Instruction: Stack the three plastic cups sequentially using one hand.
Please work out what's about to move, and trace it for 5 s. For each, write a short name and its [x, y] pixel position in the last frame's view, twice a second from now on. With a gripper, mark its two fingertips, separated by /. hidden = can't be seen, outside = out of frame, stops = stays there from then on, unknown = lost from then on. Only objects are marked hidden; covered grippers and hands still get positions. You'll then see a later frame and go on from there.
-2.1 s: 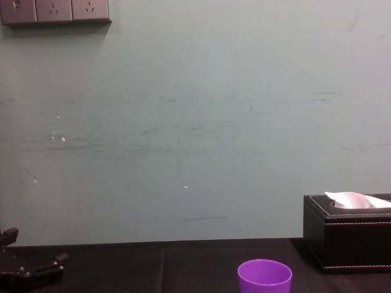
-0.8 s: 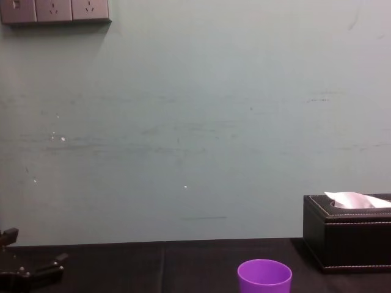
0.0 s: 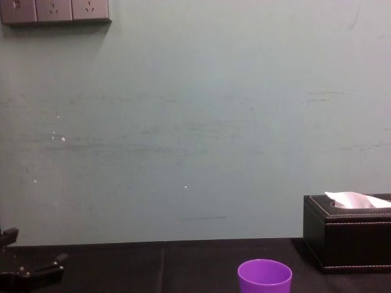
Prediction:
blue plastic cup: hidden hidden [375, 272] [350, 247] [312, 238] [288, 233] [278, 229] [273, 232] [271, 238] [268, 244] [265, 252]
right gripper: outside outside outside [328, 239]/[354, 215] [287, 229]/[312, 206] [262, 224]/[289, 203] [253, 221]/[279, 200] [249, 223]/[274, 203] [246, 230]/[271, 211] [244, 235]/[268, 215] [241, 243]/[265, 223]

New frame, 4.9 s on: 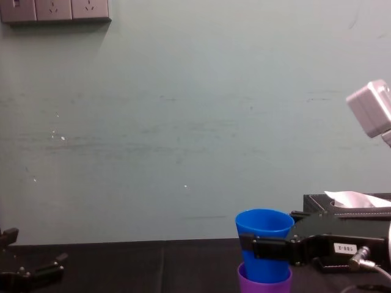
blue plastic cup: [265, 251] [265, 256] [265, 287] stops
right gripper: [241, 242]/[265, 222] [241, 247]/[265, 228] [238, 249]/[274, 224] [267, 262]/[298, 232] [295, 274]/[322, 240] [312, 282]/[337, 245] outside outside outside outside outside

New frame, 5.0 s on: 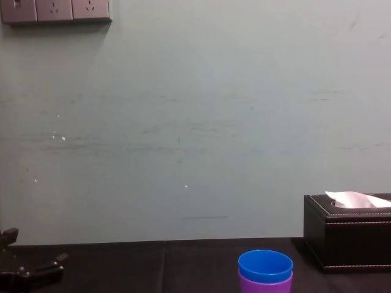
lime green plastic cup: hidden hidden hidden hidden [280, 282] [294, 240] [278, 215] [267, 219] [267, 221] [267, 224] [266, 232]
right gripper: outside outside outside outside outside [273, 244]/[296, 217] [257, 217]/[279, 194] [247, 220]/[268, 199] [248, 221]/[269, 200] [249, 224]/[269, 204] [247, 232]/[267, 211]

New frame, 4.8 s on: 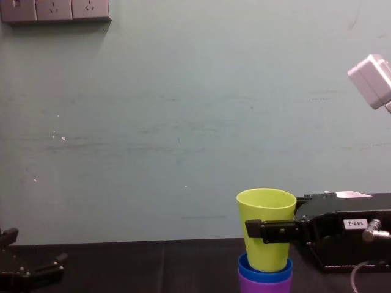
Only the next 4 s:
lime green plastic cup: [266, 228] [266, 237] [266, 251] [265, 265] [265, 280] stops
right gripper: [247, 228]/[268, 208] [247, 237]/[267, 216] [246, 241]/[270, 218] [246, 244]/[272, 219] [245, 247]/[275, 221] [287, 253]/[319, 226] [329, 258]/[362, 232] [354, 261]/[389, 235] [354, 261]/[389, 235]

